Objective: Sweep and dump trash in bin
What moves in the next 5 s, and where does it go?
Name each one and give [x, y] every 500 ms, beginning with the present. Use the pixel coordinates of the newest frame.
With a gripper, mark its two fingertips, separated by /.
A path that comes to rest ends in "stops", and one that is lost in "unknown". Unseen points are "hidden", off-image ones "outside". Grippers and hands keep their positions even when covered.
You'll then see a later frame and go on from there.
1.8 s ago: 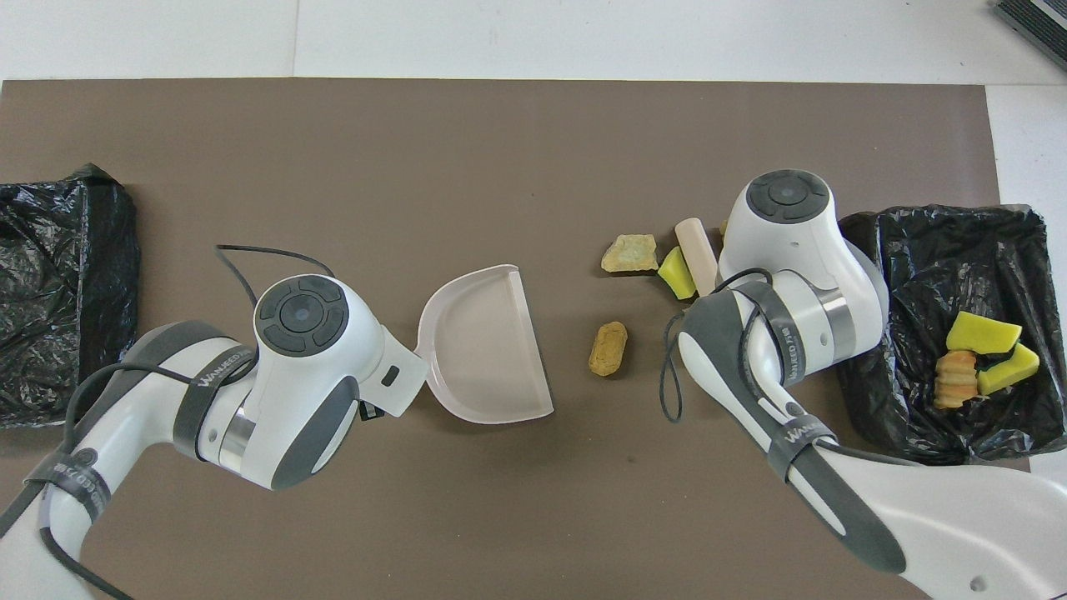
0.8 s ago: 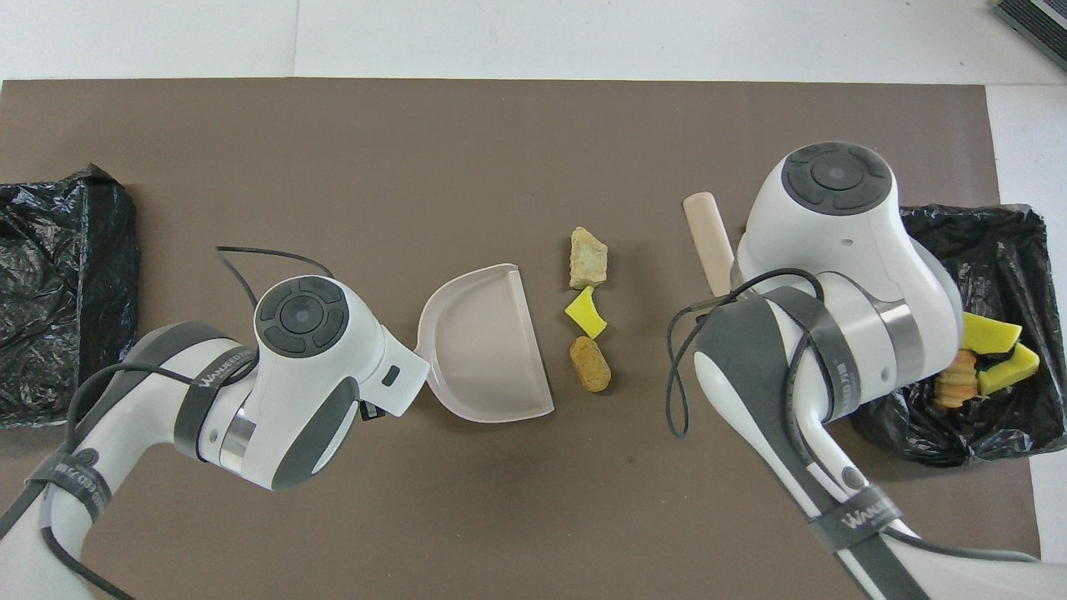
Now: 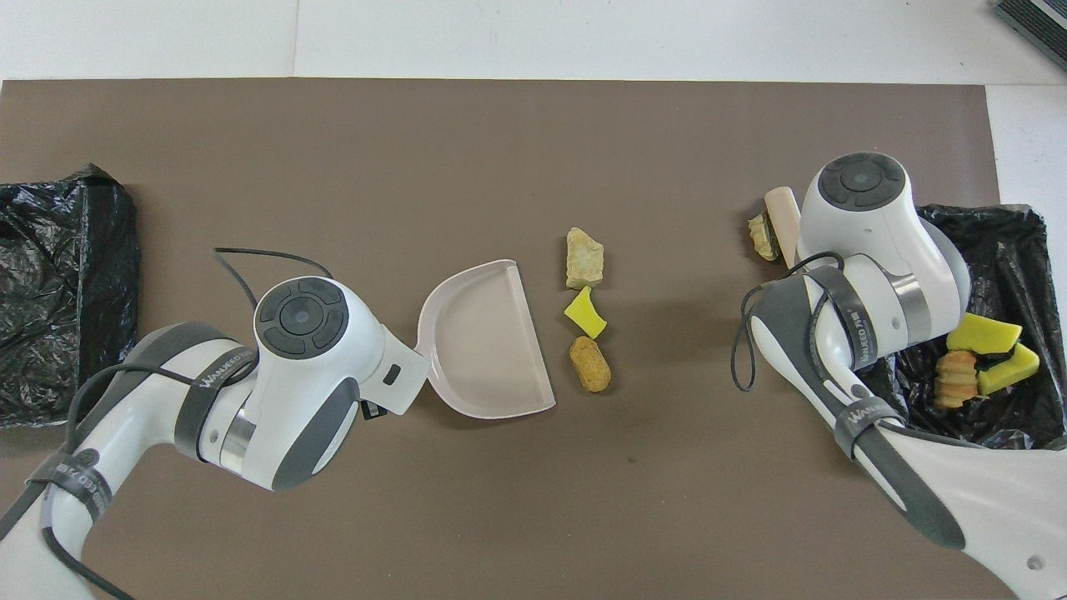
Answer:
beige dustpan: [467, 343] [467, 343] [467, 343] [467, 343] [470, 349] [473, 353] [473, 353] [471, 342] [407, 303] [258, 285] [94, 279]
beige hand brush: [807, 288] [647, 336] [546, 374] [607, 384] [631, 401] [578, 410] [546, 403] [602, 396] [646, 401] [579, 443] [535, 478]
pale angular food scrap: [584, 257] [570, 260] [482, 306] [473, 298] [483, 304] [485, 312] [476, 319] [467, 312] [401, 274] [264, 254] [109, 247]
pale rounded food scrap: [762, 237] [604, 281] [542, 309] [542, 308] [544, 309] [535, 306] [513, 297] [509, 299] [448, 257] [307, 232] [149, 221]
yellow sponge piece: [585, 312] [580, 317] [497, 352] [495, 353] [504, 361] [497, 369] [474, 370] [461, 358] [393, 321] [251, 305] [92, 299]
golden brown nugget: [589, 363] [587, 363] hidden [572, 373] [567, 374] [546, 376] [512, 378] [499, 368] [436, 331] [295, 315] [135, 312]
robot's left gripper: [378, 380]/[373, 360] [378, 381]/[373, 361] [378, 381]/[373, 361] [379, 381]/[373, 361] [380, 381]/[375, 361] [387, 384]/[384, 363] [389, 379]/[387, 358] [382, 368]/[379, 348] [307, 331]/[305, 310] [179, 306]/[178, 283] outside
robot's right gripper: [796, 317]/[779, 320] [656, 362]/[641, 366] [563, 408]/[547, 413] [611, 416]/[592, 419] [675, 434]/[657, 436] [572, 443]/[555, 445] [557, 446]/[538, 449] [638, 432]/[619, 437] [667, 431]/[649, 435] [549, 502]/[529, 502] [544, 513]/[527, 513]

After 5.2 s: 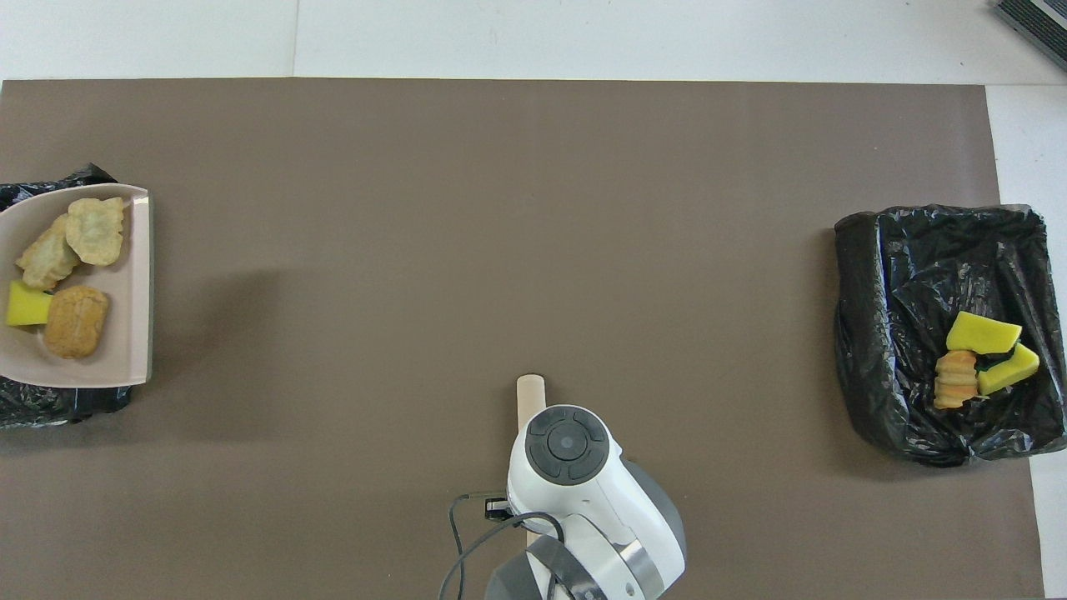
beige dustpan: [40, 290] [12, 310] [8, 300] hidden hidden hidden hidden [118, 224] [213, 202] [382, 209] [492, 228]
pale angular food scrap: [48, 253] hidden hidden [2, 277] [2, 277] [2, 277] [2, 277] [2, 277] hidden [2, 277] [2, 277]
pale rounded food scrap: [97, 230] [4, 246] [5, 248] [8, 243] [10, 240] [10, 240] hidden hidden hidden [10, 240] [10, 240]
golden brown nugget: [75, 320] hidden hidden [15, 317] [15, 317] [15, 317] [15, 317] [15, 317] [15, 317] hidden [15, 317]
robot's left gripper: outside outside outside outside outside outside outside outside [140, 289]/[117, 278] [354, 291]/[331, 287] [504, 300]/[483, 300]
robot's right gripper: [544, 516]/[527, 516] [546, 517]/[526, 519] [546, 511]/[528, 512] [578, 439]/[522, 435] [688, 311]/[622, 310] [859, 247]/[782, 248] outside/[975, 303] outside/[994, 304] outside/[981, 304] stops

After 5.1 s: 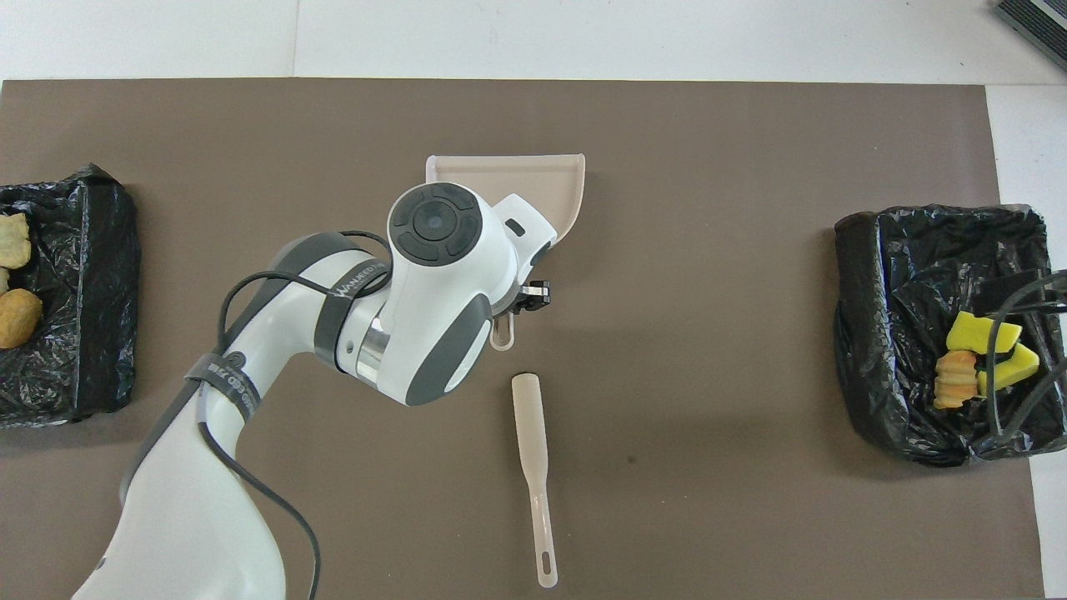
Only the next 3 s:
beige dustpan: [505, 230] [528, 250] stops
robot's left gripper: [516, 306]/[495, 306] [548, 313]/[511, 316] [478, 256]/[412, 269] [324, 220]/[253, 222] [205, 263]/[125, 252] [135, 291]/[47, 280] [147, 287]/[59, 274]

